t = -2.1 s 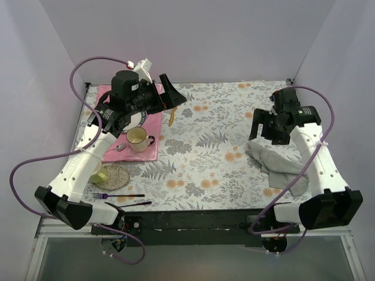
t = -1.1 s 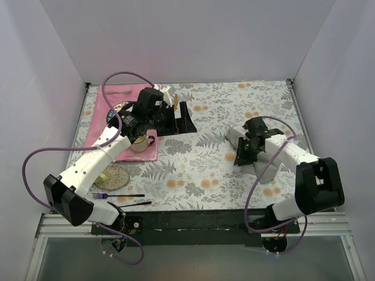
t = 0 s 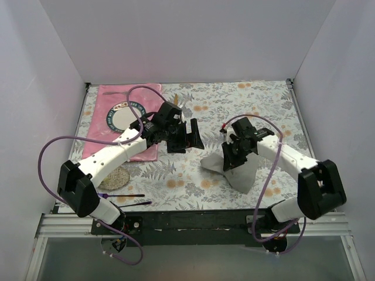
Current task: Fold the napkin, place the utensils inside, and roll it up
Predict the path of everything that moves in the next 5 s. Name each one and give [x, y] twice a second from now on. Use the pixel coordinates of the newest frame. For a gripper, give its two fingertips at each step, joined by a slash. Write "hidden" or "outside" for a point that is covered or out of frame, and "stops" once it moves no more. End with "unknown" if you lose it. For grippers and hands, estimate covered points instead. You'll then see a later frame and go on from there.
gray cloth napkin: [235, 169] [228, 169] [222, 170] [215, 170] [204, 170] [202, 170] [204, 176] [204, 177] [204, 177] [217, 154] [245, 131]
robot's left gripper: [186, 151]/[204, 147] [194, 160]/[213, 159] [213, 170]/[231, 180] [208, 168]/[227, 180] [215, 163]/[217, 164] [209, 164]/[212, 165] [197, 182]/[199, 183] [197, 188]/[201, 189] [194, 181]/[199, 182] [208, 133]/[210, 134] [197, 95]/[199, 95]
robot's right gripper: [224, 169]/[226, 168] [241, 161]/[257, 166] [246, 166]/[254, 171] [222, 168]/[222, 168] [215, 150]/[225, 159] [225, 151]/[236, 158] [221, 156]/[234, 161] [222, 155]/[234, 157] [225, 155]/[227, 155] [245, 124]/[245, 124] [308, 110]/[308, 110]

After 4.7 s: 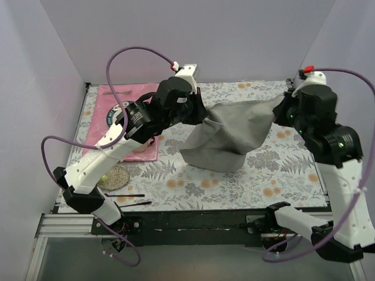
gray cloth napkin: [229, 133] [260, 128] [251, 147] [235, 157] [231, 159] stops
robot's left gripper: [206, 111]/[207, 111] [191, 77]/[192, 78] [210, 82]/[212, 82] [185, 109]/[201, 105] [182, 125]/[200, 120] [178, 165]/[194, 163] [190, 164]/[201, 164] [180, 162]/[181, 161] [182, 174]/[183, 174] [185, 172]/[186, 171] [181, 173]/[182, 173]
robot's right gripper: [275, 109]/[275, 109] [345, 110]/[345, 110] [324, 94]/[324, 94] [285, 115]/[291, 115] [255, 136]/[272, 137] [245, 150]/[258, 155] [258, 157]/[270, 161] [256, 146]/[267, 147] [253, 144]/[264, 146] stops

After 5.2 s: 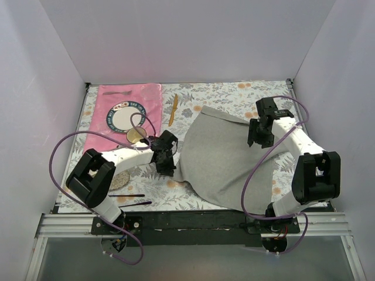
gray cloth napkin: [231, 159] [228, 159] [228, 159] [228, 159] [230, 159] [230, 159] [229, 153] [228, 138] [228, 139] [227, 143] [227, 144]
robot's left gripper: [170, 174]/[172, 174] [172, 169]/[174, 168] [174, 172]/[176, 171] [190, 159]/[199, 158] [191, 154]/[203, 153] [190, 151]/[202, 150] [190, 153]/[202, 152] [188, 150]/[201, 147] [191, 149]/[198, 148] [187, 165]/[191, 163] [186, 167]/[190, 165]
robot's right gripper: [250, 146]/[261, 147] [256, 155]/[269, 158] [270, 157]/[282, 164] [264, 173]/[265, 174] [279, 174]/[282, 177] [244, 133]/[256, 136] [237, 122]/[248, 124] [230, 106]/[243, 108] [221, 110]/[230, 112] [204, 106]/[211, 108] [197, 104]/[203, 108]

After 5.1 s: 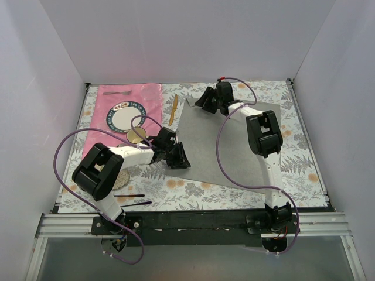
robot's left gripper: [186, 166]/[190, 165] [187, 165]/[191, 164] [188, 166]/[192, 165] [189, 174]/[195, 172] [193, 159]/[201, 156] [192, 162]/[200, 159] [189, 167]/[197, 165] [188, 169]/[197, 167] [188, 166]/[198, 162] [185, 148]/[197, 142] [160, 122]/[176, 108]
robot's right gripper: [196, 104]/[203, 108] [195, 99]/[199, 104] [197, 98]/[200, 103] [208, 112]/[214, 116] [203, 108]/[210, 112] [202, 106]/[208, 111] [205, 105]/[212, 110] [203, 104]/[208, 110] [193, 73]/[196, 80] [214, 79]/[223, 84] [220, 153]/[231, 151]

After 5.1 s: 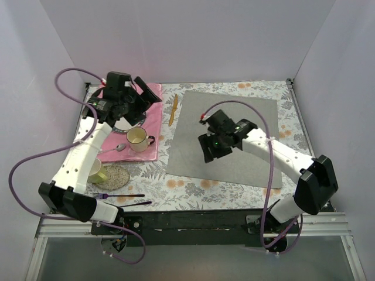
gray cloth napkin: [226, 138] [226, 138] [226, 138] [226, 138] [226, 138] [228, 137] [234, 135] [240, 133] [246, 128] [247, 126] [248, 124]
robot's left gripper: [144, 116]/[159, 99] [121, 116]/[136, 97] [122, 119]/[136, 101] [124, 121]/[138, 103] [124, 120]/[138, 102] [125, 121]/[139, 104] [131, 122]/[145, 106] [135, 131]/[150, 115] [137, 132]/[152, 117] [139, 132]/[154, 118] [141, 132]/[156, 117]
robot's right gripper: [205, 161]/[216, 157] [168, 180]/[174, 173] [165, 178]/[170, 172] [166, 175]/[171, 170] [168, 175]/[171, 172] [171, 172]/[171, 172] [208, 134]/[208, 134] [245, 118]/[245, 118] [265, 101]/[265, 101] [269, 100]/[269, 100] [273, 95]/[273, 95]

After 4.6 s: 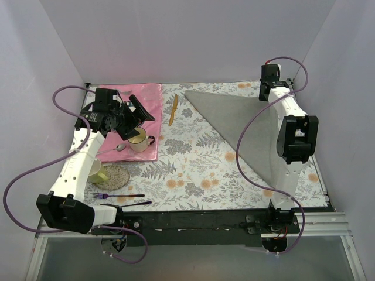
robot's left gripper: [139, 132]/[154, 118] [141, 132]/[156, 117] [142, 130]/[156, 116] [142, 130]/[156, 115] [142, 130]/[156, 116] [166, 127]/[175, 119] [203, 113]/[204, 112] [214, 102]/[215, 102] [209, 105]/[209, 104] [208, 96]/[209, 95] [199, 94]/[199, 94]
robot's right gripper: [269, 99]/[269, 99] [274, 94]/[274, 94] [278, 94]/[278, 94] [276, 95]/[276, 95] [271, 99]/[278, 99] [258, 108]/[270, 111] [247, 132]/[251, 133] [264, 152]/[267, 154] [271, 175]/[274, 177] [277, 175]/[280, 177] [277, 180]/[280, 182]

